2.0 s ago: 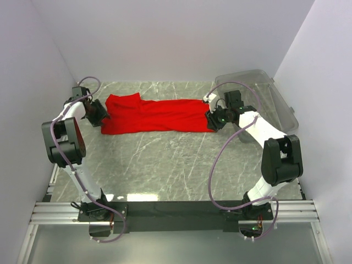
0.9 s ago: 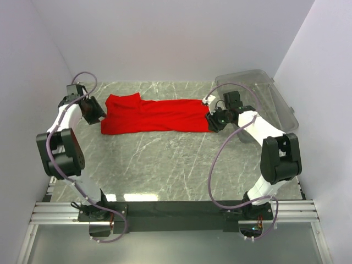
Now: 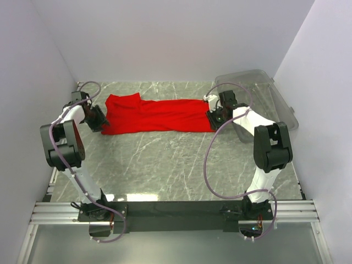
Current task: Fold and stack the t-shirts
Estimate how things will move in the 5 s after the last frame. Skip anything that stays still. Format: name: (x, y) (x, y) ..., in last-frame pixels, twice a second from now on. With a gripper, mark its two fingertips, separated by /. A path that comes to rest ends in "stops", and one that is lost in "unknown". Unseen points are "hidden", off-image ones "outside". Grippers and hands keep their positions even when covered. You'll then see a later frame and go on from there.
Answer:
robot's left gripper: (104, 129)/(110, 125) (107, 129)/(109, 128) (109, 128)/(109, 128) (107, 128)/(107, 128) (106, 128)/(106, 128) (107, 128)/(107, 128) (103, 129)/(103, 129) (101, 128)/(104, 126) (110, 127)/(113, 125) stops
robot's right gripper: (211, 128)/(215, 126) (213, 125)/(217, 124) (213, 127)/(215, 126) (214, 127)/(214, 127) (213, 127)/(218, 125) (215, 129)/(215, 129) (218, 128)/(218, 128) (219, 134)/(219, 134) stops

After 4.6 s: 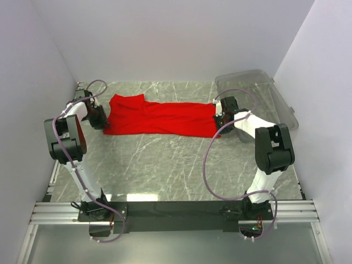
red t-shirt: (158, 118) (158, 118) (158, 118) (158, 120) (158, 122) (158, 124) (158, 124) (158, 124) (158, 124) (158, 124) (157, 131)
robot's left gripper: (107, 128)/(111, 126) (111, 127)/(111, 127) (102, 125)/(102, 125) (97, 125)/(97, 125) (98, 127)/(98, 127) (96, 130)/(98, 129) (81, 115)/(91, 108) (81, 123)/(91, 112) (86, 127)/(95, 116) (88, 127)/(96, 117) (103, 141)/(109, 130)
robot's right gripper: (218, 134)/(218, 134) (218, 134)/(218, 134) (219, 136)/(219, 136) (220, 133)/(220, 133) (220, 139)/(220, 139) (219, 145)/(219, 145) (213, 133)/(221, 128) (211, 148)/(213, 140) (210, 149)/(211, 142) (210, 147)/(210, 147) (204, 160)/(204, 160)

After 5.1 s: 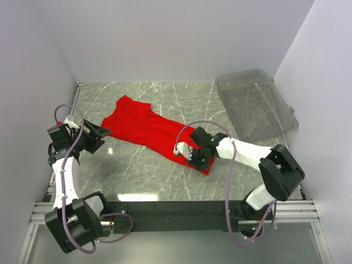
red t-shirt: (156, 133) (156, 150) (156, 150) (156, 150) (156, 150) (157, 148) (160, 144) (169, 139) (173, 139) stops
robot's left gripper: (104, 141)/(110, 131) (107, 146)/(112, 135) (105, 148)/(111, 136) (107, 150)/(112, 138) (111, 149)/(115, 137) (112, 148)/(116, 136) (112, 149)/(116, 137) (124, 142)/(130, 131) (139, 152)/(148, 144) (152, 180)/(162, 174) (157, 198)/(167, 192)
robot's right gripper: (197, 169)/(197, 169) (170, 198)/(170, 192) (158, 121)/(166, 113) (152, 120)/(162, 120) (149, 119)/(158, 121) (150, 122)/(153, 123) (159, 114)/(159, 114) (180, 110)/(180, 110) (182, 106)/(190, 110) (204, 159)/(207, 149) (213, 183)/(210, 172)

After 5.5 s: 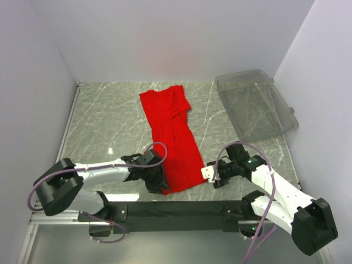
red t-shirt: (173, 139) (173, 139) (173, 139) (173, 138) (173, 138) (173, 137) (173, 137) (172, 135) (170, 127) (170, 123) (169, 121)
robot's left gripper: (163, 193)/(169, 190) (165, 191)/(165, 191) (167, 188)/(167, 188) (167, 188)/(167, 188) (166, 187)/(166, 187) (166, 188)/(166, 188) (166, 188)/(166, 188) (164, 179)/(164, 179) (156, 162)/(156, 162) (158, 138)/(158, 138) (152, 132)/(152, 132)
robot's right gripper: (211, 181)/(207, 170) (209, 183)/(204, 173) (209, 185)/(204, 179) (206, 182)/(205, 181) (205, 181)/(203, 178) (209, 183)/(205, 177) (206, 180)/(206, 180) (203, 172)/(203, 172) (199, 153)/(199, 153) (190, 135)/(190, 135) (189, 123)/(189, 123)

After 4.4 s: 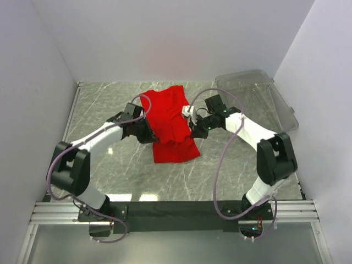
robot's left gripper: (159, 141)/(159, 141) (152, 132)/(152, 132) (154, 128)/(154, 128) (150, 126)/(154, 123) (142, 123)/(150, 119) (151, 160)/(158, 155) (152, 157)/(160, 152) (152, 156)/(160, 152) (158, 154)/(158, 154) (157, 154)/(157, 154) (156, 148)/(156, 148)
robot's right gripper: (190, 137)/(190, 137) (189, 123)/(189, 123) (190, 123)/(190, 123) (185, 116)/(191, 110) (193, 126)/(194, 123) (194, 154)/(192, 145) (193, 148)/(191, 138) (193, 150)/(191, 140) (193, 152)/(191, 143) (190, 147)/(190, 147) (195, 141)/(195, 141)

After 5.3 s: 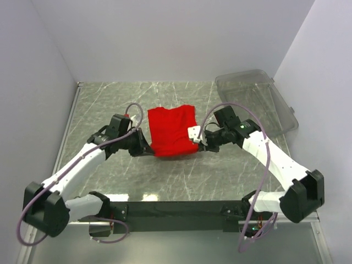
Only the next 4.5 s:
robot's left gripper: (154, 153)/(154, 153) (154, 147)/(154, 147) (153, 128)/(153, 128) (156, 117)/(156, 117) (155, 119)/(155, 119) (147, 109)/(156, 103) (160, 112)/(163, 109) (168, 128)/(171, 125) (164, 133)/(167, 131) (167, 119)/(170, 116)
robot's right gripper: (198, 150)/(198, 150) (194, 148)/(194, 148) (188, 127)/(188, 127) (189, 118)/(189, 118) (188, 118)/(188, 118) (185, 112)/(193, 104) (181, 115)/(181, 115) (178, 126)/(178, 126) (186, 116)/(186, 116) (185, 111)/(185, 111)

